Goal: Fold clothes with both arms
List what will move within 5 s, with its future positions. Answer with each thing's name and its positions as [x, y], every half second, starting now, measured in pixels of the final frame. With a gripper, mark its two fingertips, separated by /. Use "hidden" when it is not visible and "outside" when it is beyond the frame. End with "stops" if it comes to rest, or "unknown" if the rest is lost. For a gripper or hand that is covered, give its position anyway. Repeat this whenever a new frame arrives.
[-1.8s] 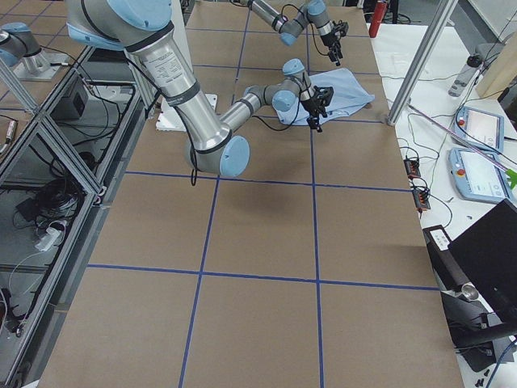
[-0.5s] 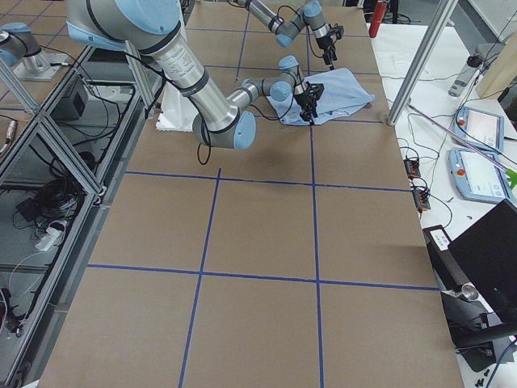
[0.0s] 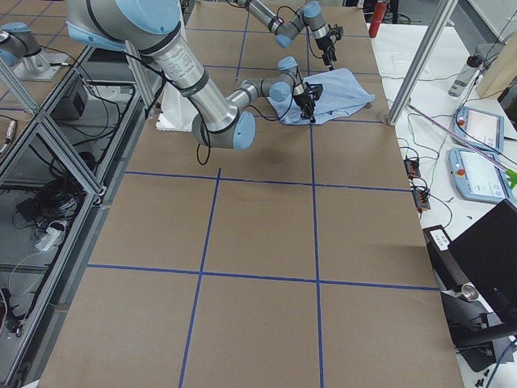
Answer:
light blue shirt: [322, 97] [314, 105] [306, 112] [301, 116] [298, 118] stops
robot's right gripper: [313, 122]/[313, 123] [311, 122]/[311, 122] [289, 126]/[289, 126] [273, 133]/[273, 134] [264, 121]/[263, 131] [247, 120]/[249, 132] [248, 126]/[249, 131] [248, 128]/[249, 130] [249, 127]/[249, 128] [248, 132]/[248, 132] [241, 142]/[241, 142]

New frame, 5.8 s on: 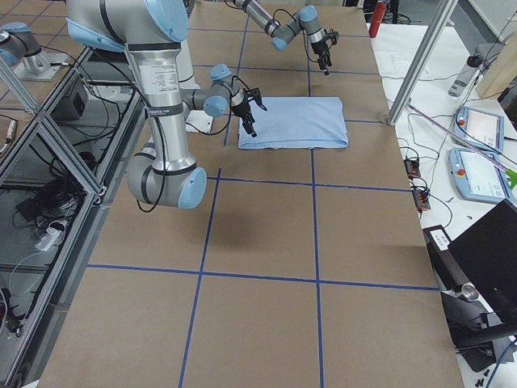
robot's left gripper: [330, 67]/[327, 75] [329, 68]/[326, 76] [328, 69]/[325, 77] [328, 69]/[325, 77] [328, 70]/[325, 78] [327, 70]/[324, 78] [327, 71]/[323, 79] [326, 71]/[323, 79] [325, 71]/[322, 79] [326, 70]/[323, 78] [314, 73]/[312, 78]
robot's right gripper: [251, 124]/[252, 136] [260, 133]/[264, 144] [260, 138]/[265, 149] [264, 143]/[268, 153] [267, 147]/[271, 157] [280, 132]/[284, 143] [289, 134]/[293, 144] [290, 141]/[293, 150] [298, 147]/[302, 156] [303, 145]/[307, 156] [300, 129]/[300, 145]

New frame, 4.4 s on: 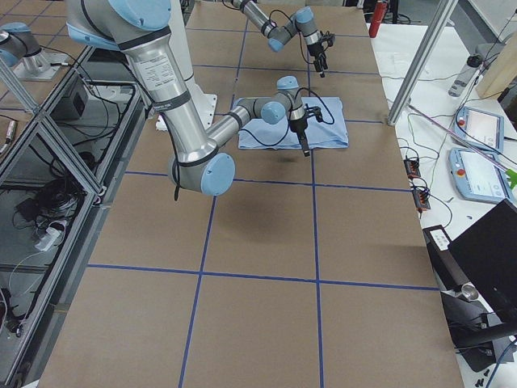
robot's left gripper: [326, 70]/[323, 78] [319, 71]/[317, 77] [285, 75]/[283, 77] [255, 84]/[255, 85] [247, 93]/[249, 94] [244, 97]/[246, 98] [244, 101]/[246, 102] stops
robot's right gripper: [303, 148]/[307, 157] [301, 132]/[303, 148] [281, 121]/[277, 139] [265, 115]/[258, 133] [263, 114]/[257, 133] [263, 114]/[257, 133] [264, 115]/[257, 133] [264, 114]/[257, 132] [264, 114]/[257, 132] [257, 119]/[247, 133] [248, 126]/[238, 138]

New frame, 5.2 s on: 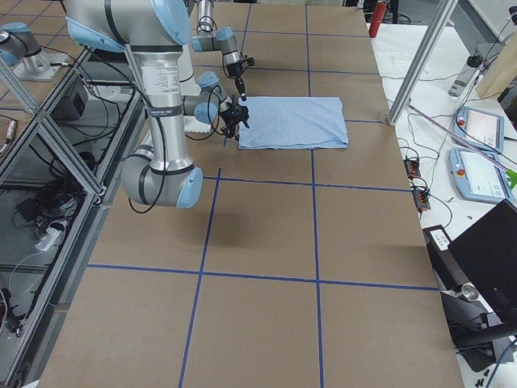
robot's right gripper: [247, 128]/[238, 140] [248, 131]/[238, 142] [248, 129]/[239, 139] [249, 129]/[243, 136] [250, 129]/[245, 133] [251, 126]/[241, 136] [249, 126]/[238, 137] [249, 127]/[239, 137] [249, 128]/[240, 137] [249, 127]/[243, 133] [247, 129]/[247, 129]

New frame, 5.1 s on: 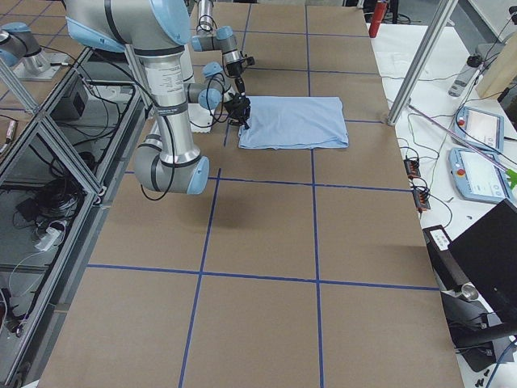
light blue shirt: [293, 123] [293, 123] [293, 123] [293, 123] [293, 123] [294, 122] [289, 119] [280, 112] [273, 108] [276, 111] [283, 114]
robot's left gripper: [245, 101]/[245, 101] [244, 101]/[244, 101] [244, 101]/[244, 101] [244, 101]/[244, 101] [244, 101]/[244, 101] [245, 101]/[245, 101] [244, 101]/[245, 101] [239, 80]/[239, 80] [232, 62]/[232, 62] [241, 64]/[241, 64] [267, 71]/[267, 71]
robot's right gripper: [247, 129]/[247, 129] [250, 130]/[249, 131] [253, 130]/[244, 139] [252, 131]/[241, 142] [251, 132]/[242, 142] [249, 134]/[245, 139] [248, 133]/[248, 134] [248, 116]/[247, 116] [237, 100]/[236, 100] [249, 99]/[248, 99] [277, 108]/[277, 108]

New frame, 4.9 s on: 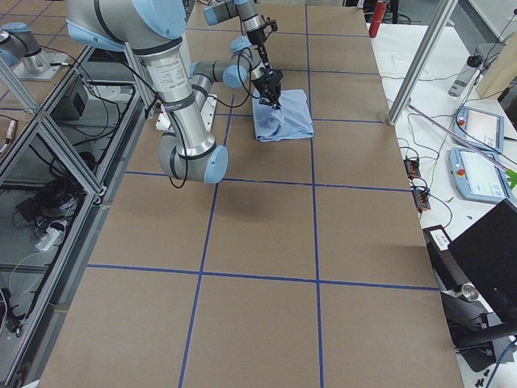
robot's left gripper: [264, 70]/[264, 70] [289, 77]/[289, 77] [301, 84]/[301, 84] [302, 86]/[303, 86] [301, 82]/[302, 87] [299, 79]/[299, 87] [299, 79]/[299, 87] [299, 79]/[299, 87] [299, 79]/[299, 87] [299, 82]/[299, 90] [301, 88]/[302, 97]
robot's right gripper: [275, 106]/[274, 107] [292, 111]/[291, 112] [301, 117]/[301, 117] [305, 119]/[305, 119] [309, 112]/[305, 120] [296, 111]/[294, 123] [291, 114]/[291, 125] [306, 122]/[307, 132] [334, 129]/[335, 139] [337, 118]/[339, 130] [337, 117]/[339, 129]

